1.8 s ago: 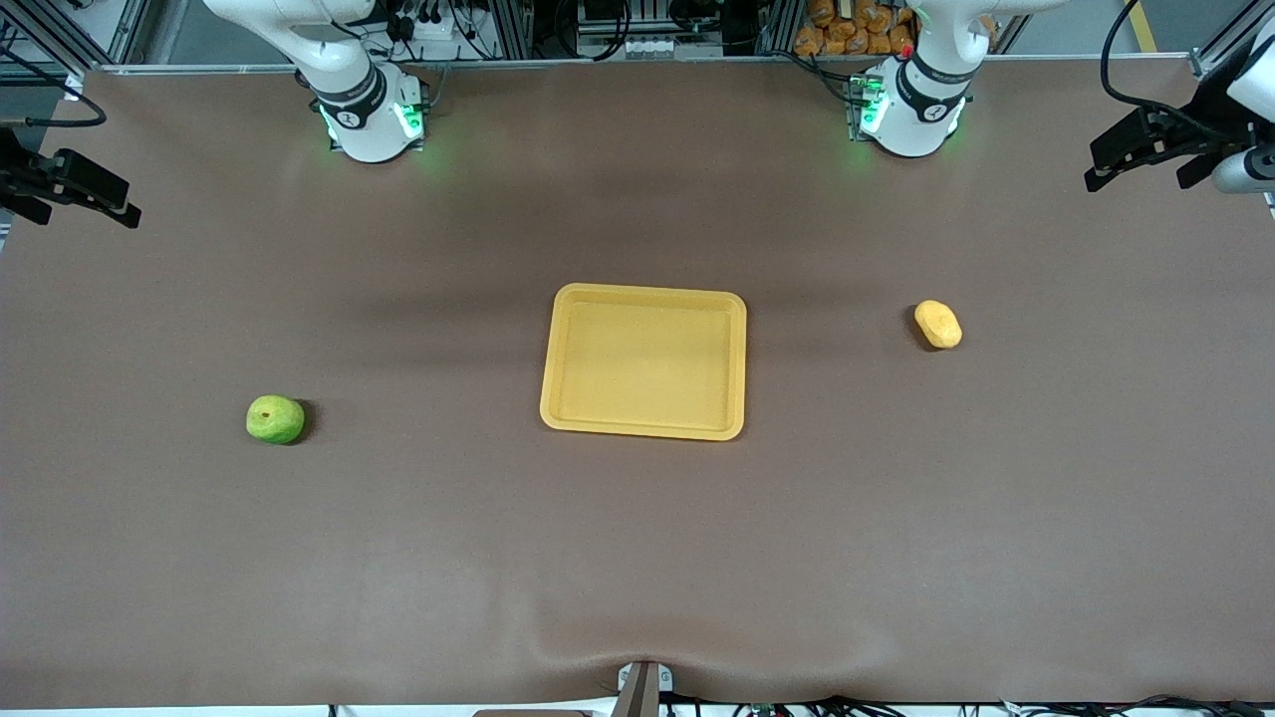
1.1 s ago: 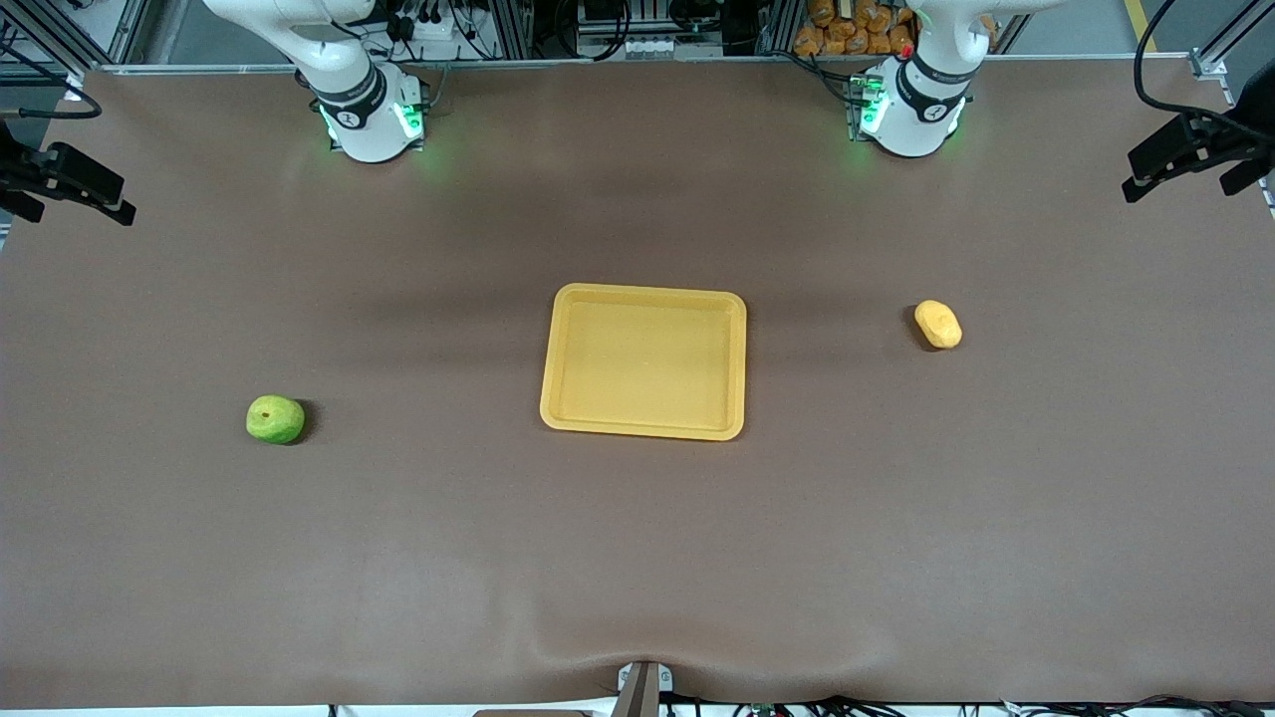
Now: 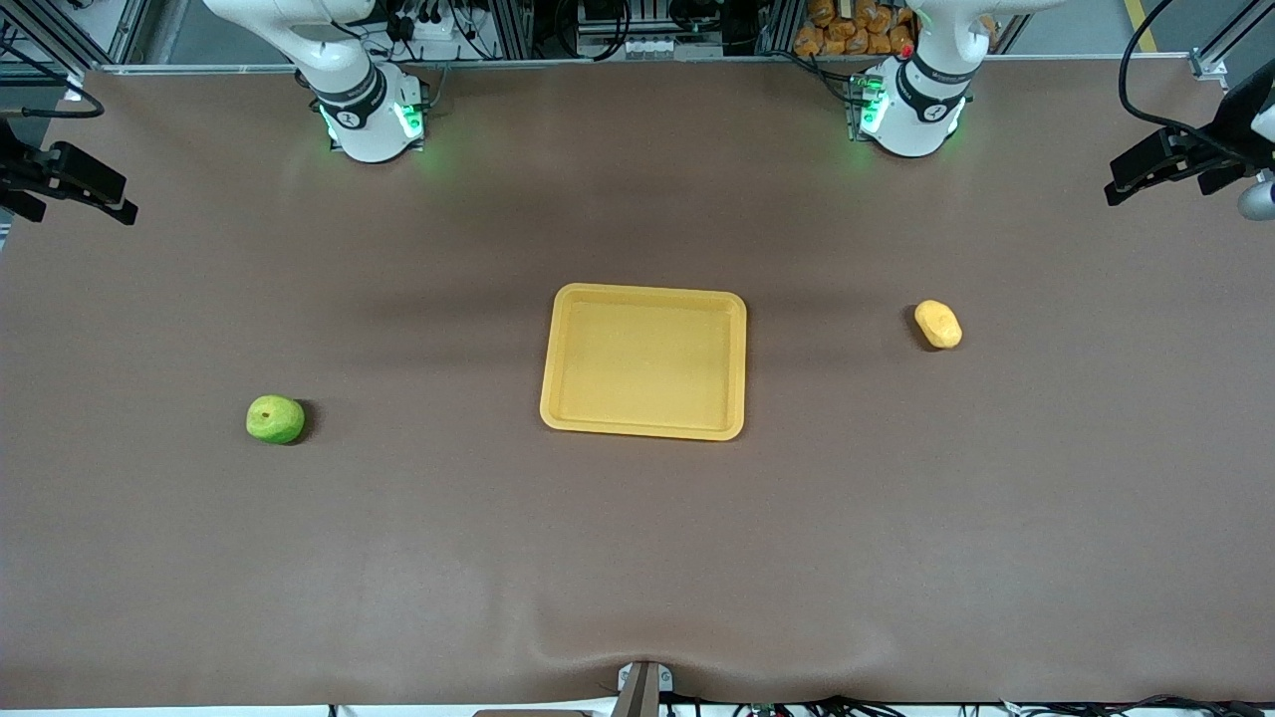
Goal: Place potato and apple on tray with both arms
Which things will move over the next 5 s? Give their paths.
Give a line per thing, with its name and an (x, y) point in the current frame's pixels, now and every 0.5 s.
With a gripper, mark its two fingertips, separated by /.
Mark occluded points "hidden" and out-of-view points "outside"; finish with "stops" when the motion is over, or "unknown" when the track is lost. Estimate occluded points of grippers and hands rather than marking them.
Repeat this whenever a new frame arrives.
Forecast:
robot's left gripper: (1118, 203)/(1207, 190) (1097, 217)/(1182, 205) (1081, 237)/(1160, 224) (1059, 243)/(1131, 230) (1033, 267)/(1098, 253) (1003, 286)/(1062, 272) (980, 305)/(1035, 292) (954, 326)/(1005, 313) (936, 338)/(984, 327) (921, 342)/(967, 331) (926, 342)/(956, 335)
robot's right gripper: (47, 214)/(132, 217) (46, 214)/(131, 217) (48, 214)/(133, 216) (49, 215)/(134, 217) (83, 259)/(163, 261) (154, 318)/(225, 318) (198, 370)/(262, 364) (223, 419)/(283, 409) (218, 432)/(272, 416) (235, 429)/(287, 415) (247, 426)/(297, 412)

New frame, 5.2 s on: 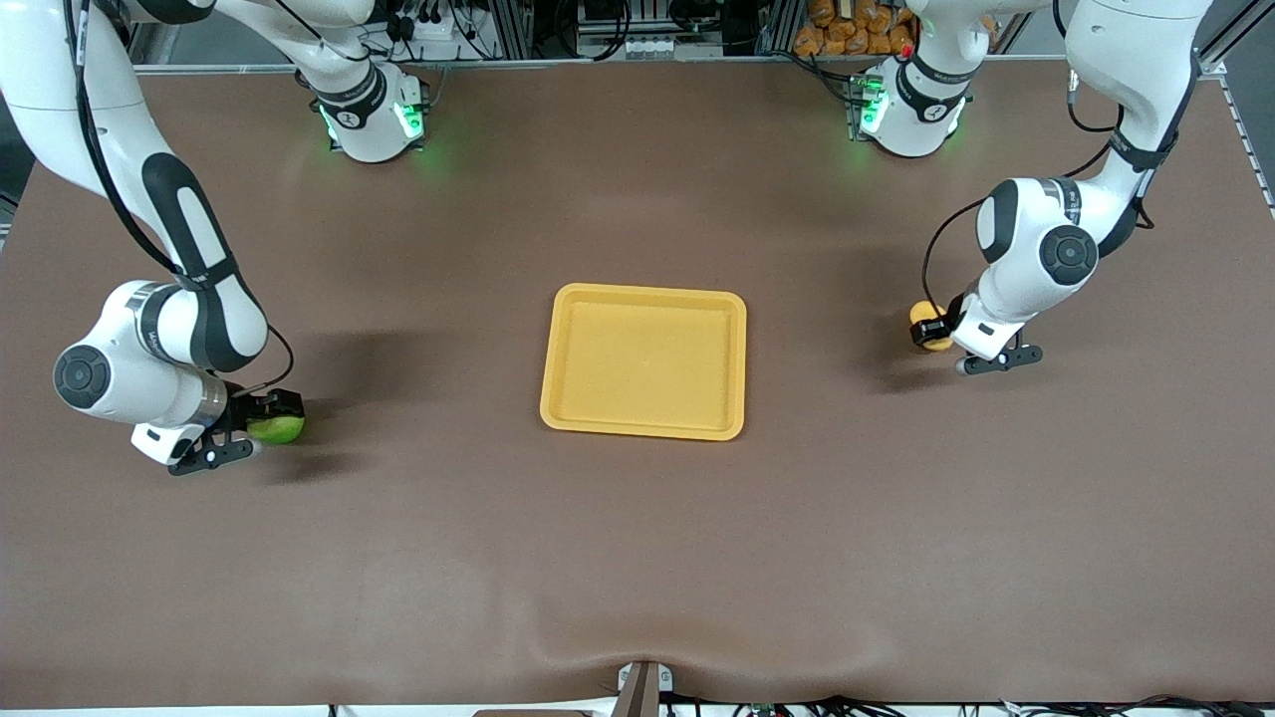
green apple: (275, 418) (265, 428) (257, 416) (288, 401) (378, 386) (487, 371) (519, 361) (503, 372) hidden hidden hidden
yellow potato: (932, 325) (940, 329) (891, 333) (820, 336) (785, 358) hidden hidden hidden hidden (713, 356) (713, 356)
robot's left gripper: (924, 343)/(953, 337) (932, 348)/(962, 342) (887, 353)/(919, 344) (819, 360)/(849, 345) (755, 388)/(781, 367) (721, 379)/(749, 363) (707, 364)/(736, 353) (709, 366)/(739, 356) (704, 371)/(748, 357) (701, 382)/(753, 366) (761, 391)/(819, 369)
robot's right gripper: (249, 426)/(297, 412) (241, 436)/(288, 423) (233, 424)/(281, 407) (269, 408)/(313, 388) (360, 389)/(407, 370) (464, 382)/(510, 356) (498, 370)/(541, 340) (480, 387)/(519, 352) (493, 397)/(523, 354) (520, 389)/(546, 345) (538, 385)/(561, 341)

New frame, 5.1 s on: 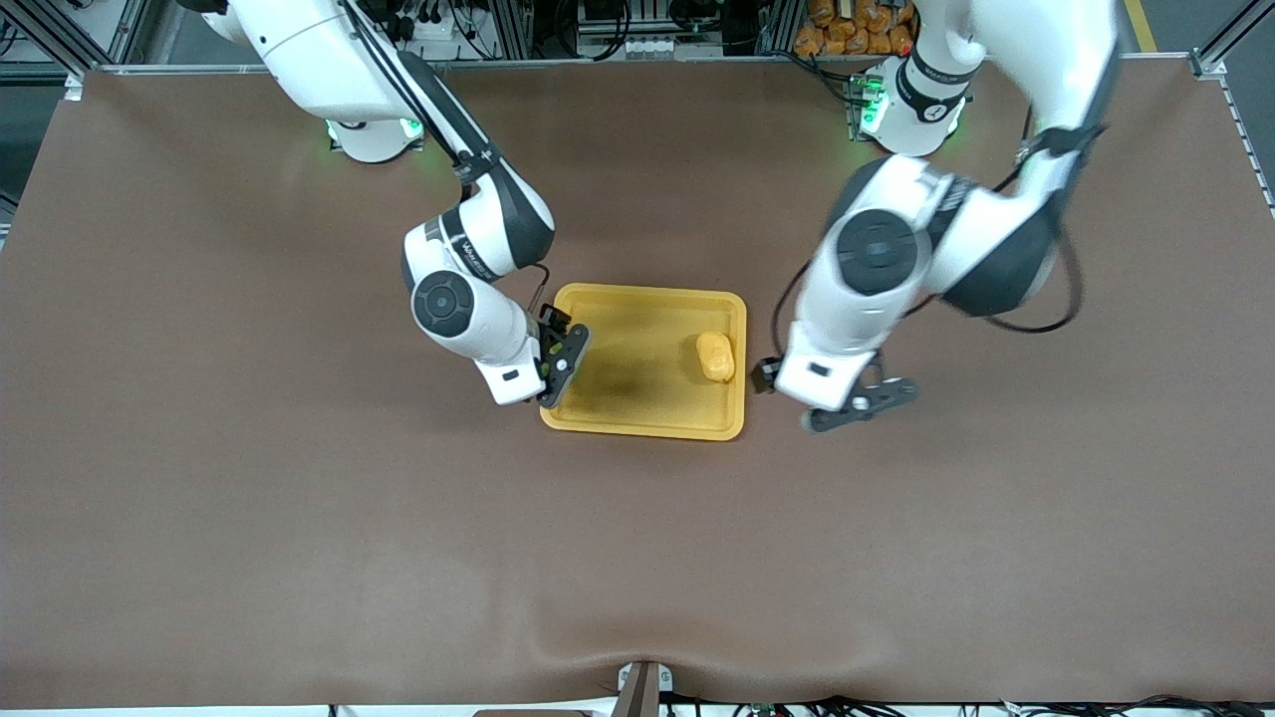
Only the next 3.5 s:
robot's left gripper: (781, 388)/(842, 366) (885, 360)/(952, 335) (959, 323)/(1032, 295) (1048, 290)/(1132, 269) (1098, 275)/(1185, 259) (1083, 236)/(1172, 230) (1081, 223)/(1166, 217) (1092, 221)/(1179, 214)
robot's right gripper: (543, 383)/(565, 340) (560, 380)/(580, 337) (561, 380)/(583, 333) (533, 397)/(559, 349) (381, 409)/(422, 357) (155, 406)/(212, 355) (63, 311)/(144, 279) (86, 232)/(162, 235)

